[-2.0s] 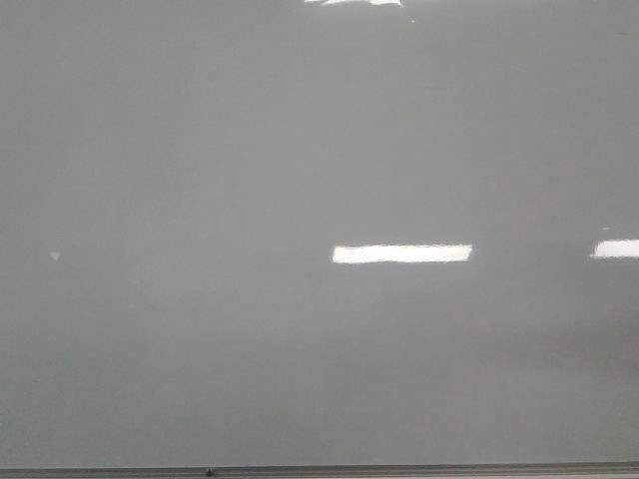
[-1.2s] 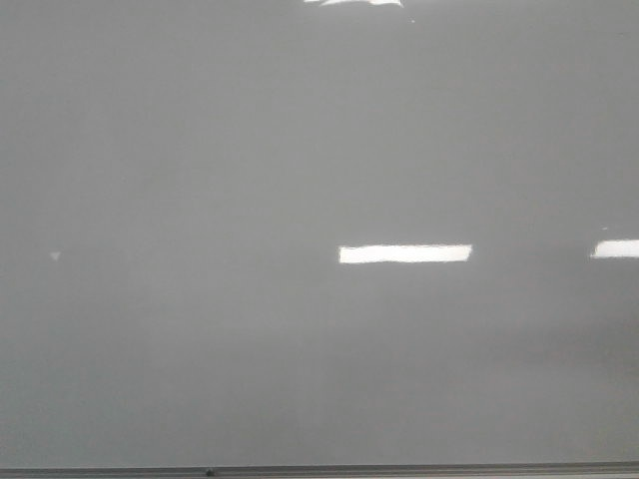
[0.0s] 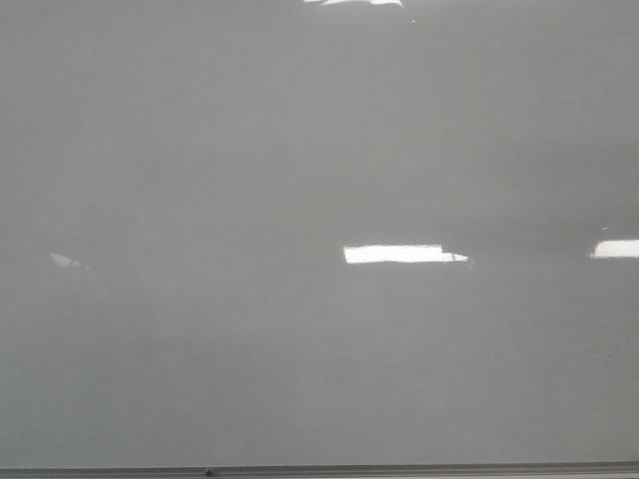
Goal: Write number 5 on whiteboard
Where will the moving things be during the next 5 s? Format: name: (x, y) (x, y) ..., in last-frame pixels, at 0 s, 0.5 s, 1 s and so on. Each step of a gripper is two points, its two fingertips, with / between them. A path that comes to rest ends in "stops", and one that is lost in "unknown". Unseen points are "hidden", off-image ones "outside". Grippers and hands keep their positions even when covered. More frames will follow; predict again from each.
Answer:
taped black whiteboard marker: hidden hidden hidden hidden hidden hidden hidden (17, 149) (198, 110) (203, 113) (196, 101)
left gripper: outside outside outside outside outside outside outside (10, 188)/(17, 170) (150, 200)/(172, 165) (153, 202)/(176, 166) (147, 191)/(169, 154)
right gripper: outside outside outside outside outside outside outside outside outside (369, 54)/(338, 21) (221, 117)/(189, 75)

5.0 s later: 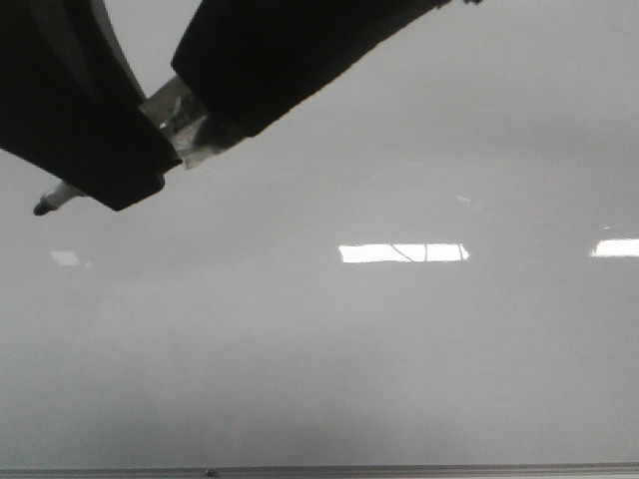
taped black whiteboard marker: (197, 102) (156, 59) (361, 12) hidden hidden hidden (417, 22) (420, 30) (442, 85) (400, 122) (437, 8)
left gripper: (148, 192)/(170, 155) (113, 150)/(133, 113) (145, 148)/(158, 24) (145, 123)/(165, 32) (145, 99)/(172, 39) (145, 84)/(176, 44) stops
right gripper: (222, 118)/(190, 76) (200, 71)/(172, 36) (391, 28)/(375, 4) outside outside outside (433, 25)/(427, 10) (436, 34)/(430, 18) (457, 91)/(453, 72) (417, 129)/(410, 112) (457, 14)/(451, 7)

